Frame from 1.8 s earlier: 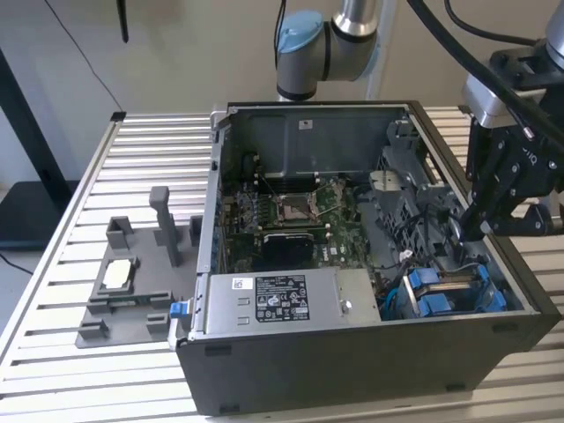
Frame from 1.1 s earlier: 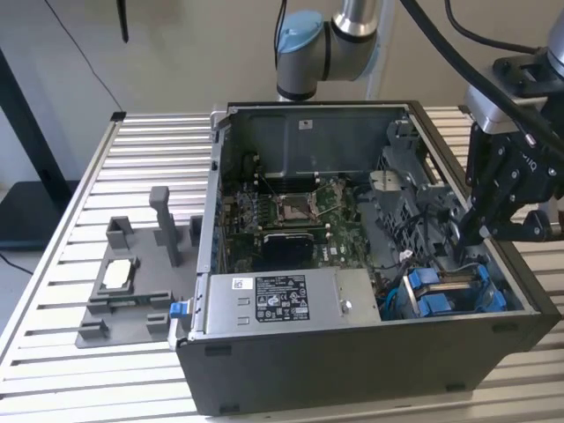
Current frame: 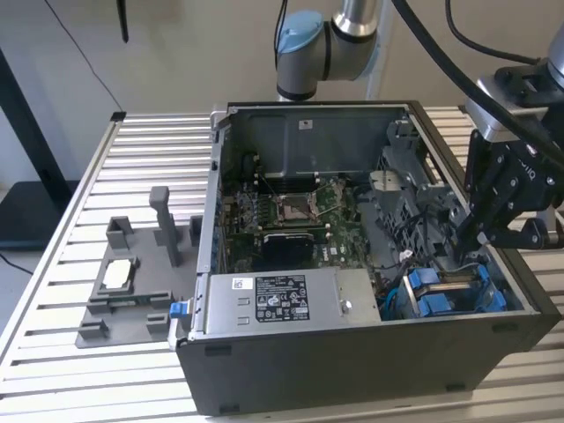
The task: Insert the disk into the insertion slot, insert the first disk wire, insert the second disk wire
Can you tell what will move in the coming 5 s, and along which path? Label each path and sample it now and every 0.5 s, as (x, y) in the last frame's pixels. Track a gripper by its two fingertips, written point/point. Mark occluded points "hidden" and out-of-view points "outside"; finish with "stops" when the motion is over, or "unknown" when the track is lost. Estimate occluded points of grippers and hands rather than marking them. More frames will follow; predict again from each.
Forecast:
black two-finger gripper: (460, 251)/(456, 240) (459, 253)/(455, 241) (459, 257)/(455, 245) (461, 263)/(456, 252) (462, 269)/(457, 257) (462, 271)/(457, 260) stops

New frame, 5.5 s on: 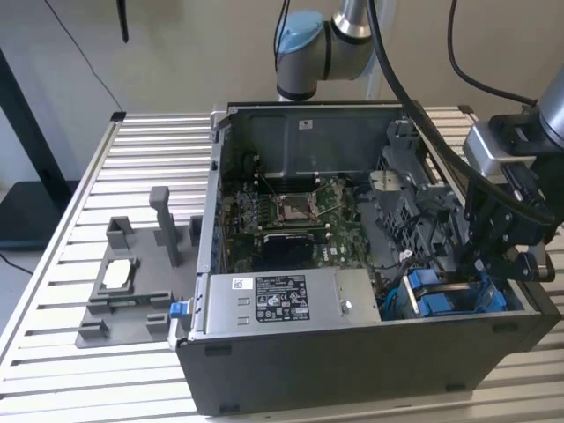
black two-finger gripper: (460, 274)/(456, 263) (460, 275)/(456, 263) (460, 276)/(456, 264) (460, 277)/(456, 265) (467, 266)/(461, 253) (475, 253)/(467, 238) (483, 240)/(474, 223) (479, 232)/(470, 215) (472, 226)/(463, 209) (465, 221)/(456, 203) (462, 218)/(454, 201)

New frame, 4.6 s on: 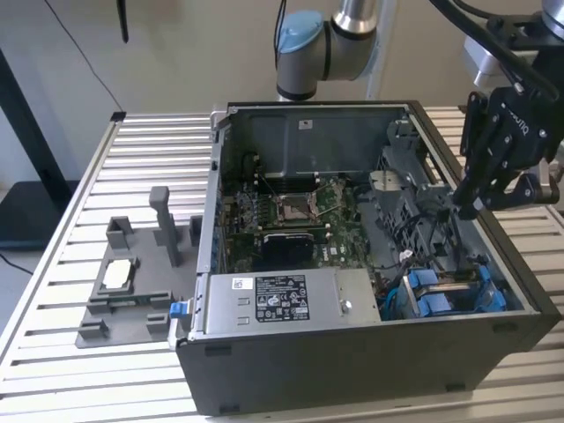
black two-finger gripper: (464, 219)/(455, 202) (462, 218)/(454, 201) (461, 217)/(452, 199) (459, 216)/(451, 198) (457, 215)/(449, 198) (455, 216)/(447, 199) (453, 216)/(445, 200) (450, 218)/(442, 201) (447, 219)/(440, 203) (444, 220)/(437, 204) (442, 220)/(437, 208)

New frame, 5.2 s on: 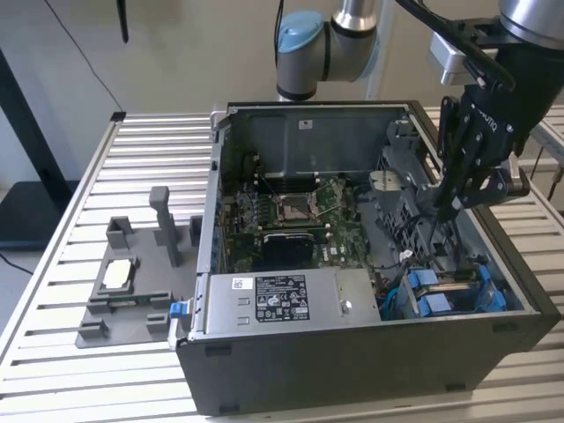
black disk cable: (412, 222) (412, 222) (413, 222) (414, 223) (415, 223) (417, 224) (418, 225) (419, 226) stops
black two-finger gripper: (441, 220)/(437, 210) (441, 219)/(438, 213) (441, 222)/(439, 216) (441, 228)/(438, 222) (442, 234)/(439, 228) (443, 240)/(441, 234) (443, 246)/(441, 240) (443, 252)/(440, 246) (443, 257)/(440, 251) (444, 260)/(441, 254) (445, 263)/(442, 257)

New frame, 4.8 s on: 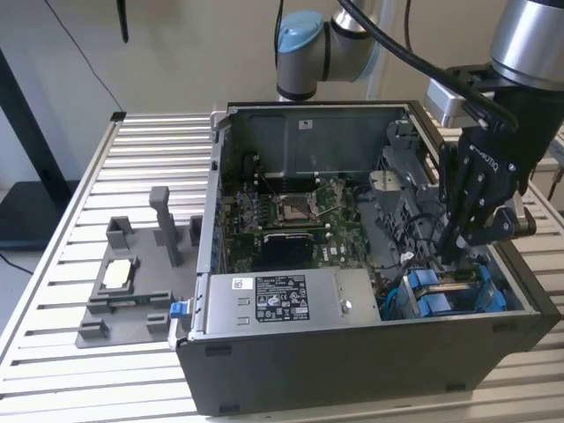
black two-finger gripper: (444, 263)/(441, 256) (445, 264)/(443, 258) (446, 265)/(444, 259) (447, 266)/(445, 260) (448, 268)/(446, 261) (449, 269)/(447, 263) (451, 270)/(448, 264) stops

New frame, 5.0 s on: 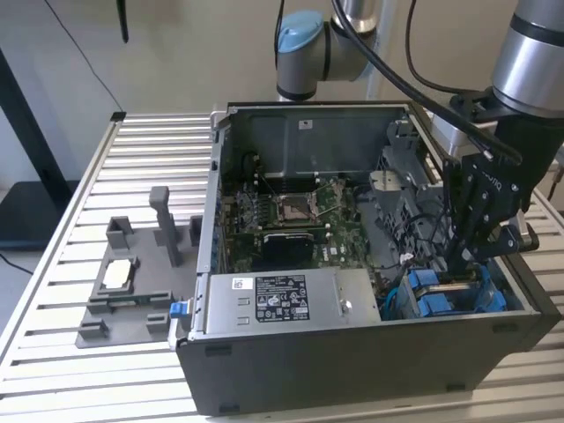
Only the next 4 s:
black two-finger gripper: (451, 273)/(449, 267) (451, 273)/(448, 267) (450, 274)/(448, 268) (450, 275)/(448, 268) (450, 275)/(448, 269) (450, 277)/(448, 271) (451, 278)/(447, 269) (453, 275)/(448, 263) (459, 268)/(450, 252)

